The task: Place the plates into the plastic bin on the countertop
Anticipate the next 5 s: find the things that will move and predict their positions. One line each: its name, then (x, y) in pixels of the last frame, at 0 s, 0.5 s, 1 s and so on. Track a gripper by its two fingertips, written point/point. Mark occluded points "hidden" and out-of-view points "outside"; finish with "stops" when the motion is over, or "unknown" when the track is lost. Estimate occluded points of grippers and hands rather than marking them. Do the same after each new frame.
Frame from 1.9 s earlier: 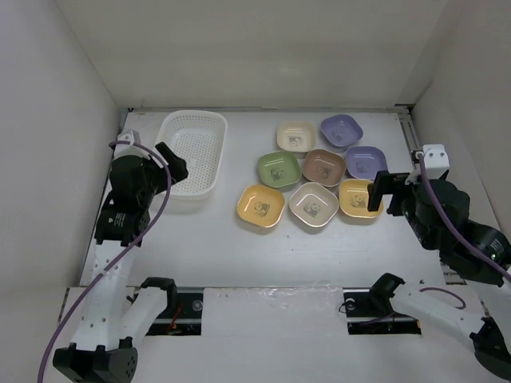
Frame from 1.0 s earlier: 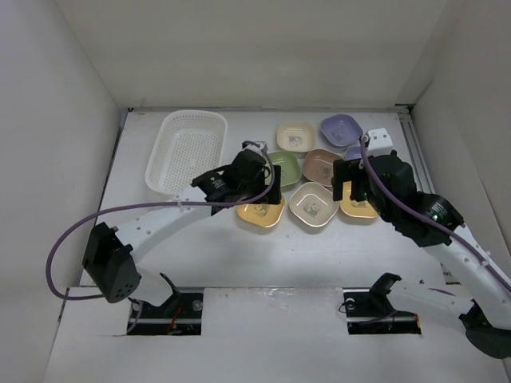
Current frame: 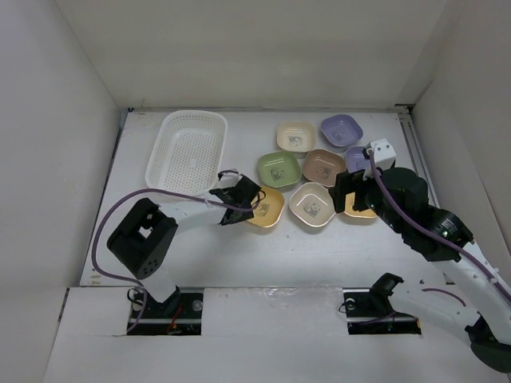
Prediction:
yellow square plate: (260, 206) (264, 212) (186, 122) (189, 139) (191, 147) stops
green square plate: (279, 169) (279, 169) (279, 169) (279, 169) (279, 169) (279, 169) (275, 168) (229, 120) (191, 129) (192, 141) (191, 145)
robot's left gripper: (232, 218)/(244, 215) (235, 216)/(237, 215) (165, 137)/(165, 136) (171, 156)/(178, 150) (193, 122)/(217, 107) (246, 183)/(270, 175) (257, 178)/(258, 177) (220, 130)/(221, 130) (180, 149)/(180, 148) (186, 161)/(190, 145) (216, 136)/(234, 114)
robot's right gripper: (330, 188)/(361, 178) (331, 188)/(362, 178) (315, 187)/(343, 175) (309, 191)/(337, 178) (310, 190)/(337, 178) (315, 188)/(343, 177) (316, 188)/(344, 177) (316, 188)/(344, 177) (310, 191)/(337, 179) (309, 192)/(336, 180) (317, 187)/(345, 177)

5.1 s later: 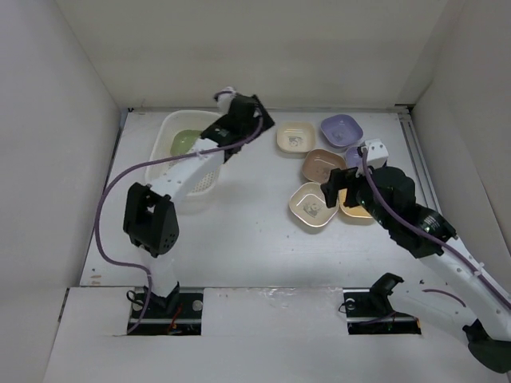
cream square plate: (314, 205) (314, 205) (295, 196) (245, 156) (186, 131) (191, 144) hidden (191, 144) stops
brown square plate: (323, 168) (323, 168) (323, 168) (323, 168) (323, 168) (323, 168) (323, 168) (323, 168) (316, 171) (279, 142) (188, 128)
robot's left gripper: (245, 137)/(269, 121) (268, 199)/(294, 200) (278, 204)/(279, 204) (218, 155)/(218, 155) (169, 144)/(170, 143) (166, 150)/(186, 133) (284, 148)/(312, 146) (285, 172)/(308, 170) (294, 174)/(296, 174) (259, 154)/(260, 153) (169, 140)/(170, 140)
robot's right gripper: (322, 185)/(352, 177) (348, 178)/(380, 175) (346, 180)/(377, 176) (331, 178)/(361, 173) (320, 180)/(349, 172) (319, 180)/(347, 172) (345, 174)/(377, 173) (349, 175)/(382, 175) (348, 176)/(380, 175) (346, 176)/(377, 174) (328, 177)/(357, 171)

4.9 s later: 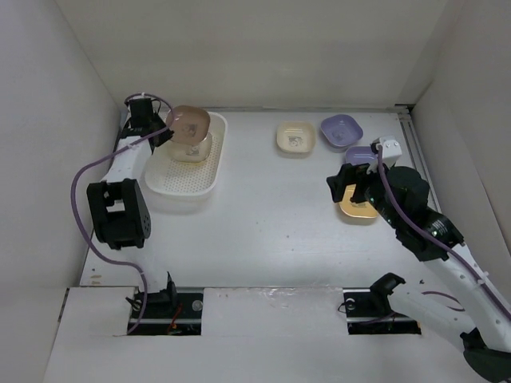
brown square plate: (188, 125) (190, 144) stops
cream square plate: (296, 137) (296, 137) (296, 137) (296, 137) (296, 137) (265, 122) (205, 94) (198, 137) (190, 143) stops
robot's left gripper: (169, 135)/(170, 135) (166, 153)/(181, 143) (231, 127)/(259, 118) (263, 148)/(287, 143) (269, 146)/(283, 142) (268, 143)/(268, 143) (174, 108)/(175, 107) (176, 142)/(177, 141) (154, 145)/(178, 133) (292, 154)/(321, 152) (321, 200)/(348, 201)
robot's right gripper: (329, 177)/(358, 171) (327, 178)/(357, 170) (335, 176)/(366, 170) (347, 175)/(378, 171) (347, 176)/(379, 172) (347, 176)/(379, 172) (342, 179)/(372, 172) (336, 180)/(366, 171) (336, 180)/(366, 170) (365, 171)/(399, 171) (380, 178)/(413, 181)

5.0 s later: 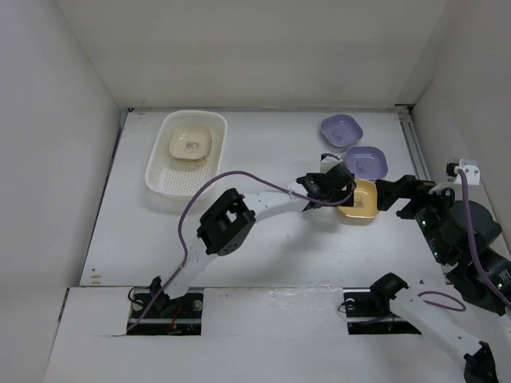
yellow square plate: (358, 199) (340, 197) (249, 120) (173, 114) (186, 118) (195, 134) (191, 139) stops
purple square plate: (366, 163) (366, 163) (366, 163) (366, 163) (366, 163) (366, 163) (366, 163) (366, 163) (365, 163) (360, 163) (316, 160)
robot's left gripper: (322, 199)/(349, 200) (333, 198)/(334, 198) (235, 130)/(235, 129) (164, 144)/(164, 143) (181, 140)/(181, 139) (186, 152)/(188, 137) (195, 125)/(210, 99) (193, 149)/(217, 133) (202, 154)/(227, 141) (222, 158)/(248, 148) (271, 159)/(298, 156)
robot's right gripper: (378, 179)/(412, 181) (369, 180)/(402, 180) (363, 178)/(396, 177) (352, 177)/(384, 175) (351, 177)/(383, 174) (348, 177)/(380, 174) (340, 158)/(370, 161) (370, 158)/(395, 168) (374, 174)/(391, 181) (386, 174)/(386, 174) (336, 158)/(336, 158)

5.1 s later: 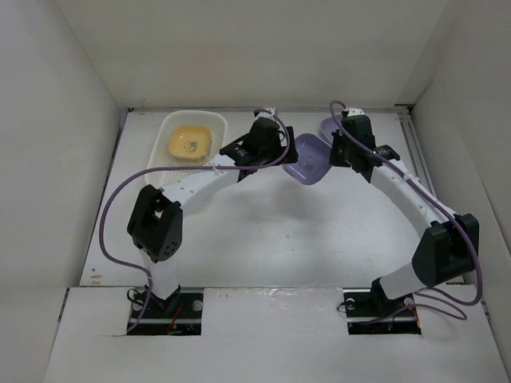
purple square plate: (307, 159) (268, 144) (207, 125) (185, 131) (189, 140) stops
purple square plate: (342, 131) (342, 131) (342, 131) (342, 131) (342, 131) (342, 131) (338, 139) (317, 150) (285, 141) (238, 122) (183, 113)
robot's left gripper: (271, 158)/(296, 155) (273, 152)/(275, 151) (168, 121)/(169, 120) (167, 134)/(168, 133) (160, 136)/(181, 123) (159, 107)/(182, 95) (182, 117)/(206, 107) (252, 138)/(278, 138) (271, 153)/(273, 153) (210, 115)/(211, 114) (169, 125)/(170, 125)
robot's right gripper: (332, 157)/(332, 157) (315, 154)/(339, 154) (326, 153)/(351, 153) (325, 154)/(349, 154) (327, 148)/(351, 150) (349, 136)/(370, 146) (356, 146)/(360, 147) (335, 150)/(335, 150) (310, 140)/(310, 140) (300, 145)/(325, 145) (298, 159)/(322, 156)

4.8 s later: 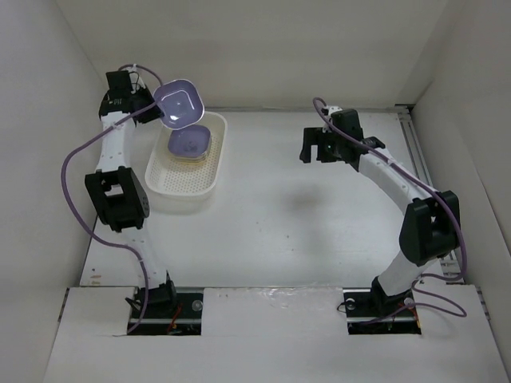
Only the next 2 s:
purple square plate: (179, 104) (189, 128) (189, 140) stops
robot's left gripper: (163, 115)/(164, 114) (172, 137)/(176, 135) (139, 106)/(165, 94) (126, 147)/(155, 132) (134, 182)/(161, 167)
robot's right gripper: (300, 157)/(324, 156) (297, 159)/(321, 156) (297, 158)/(321, 154) (306, 151)/(337, 144) (350, 174)/(384, 169)

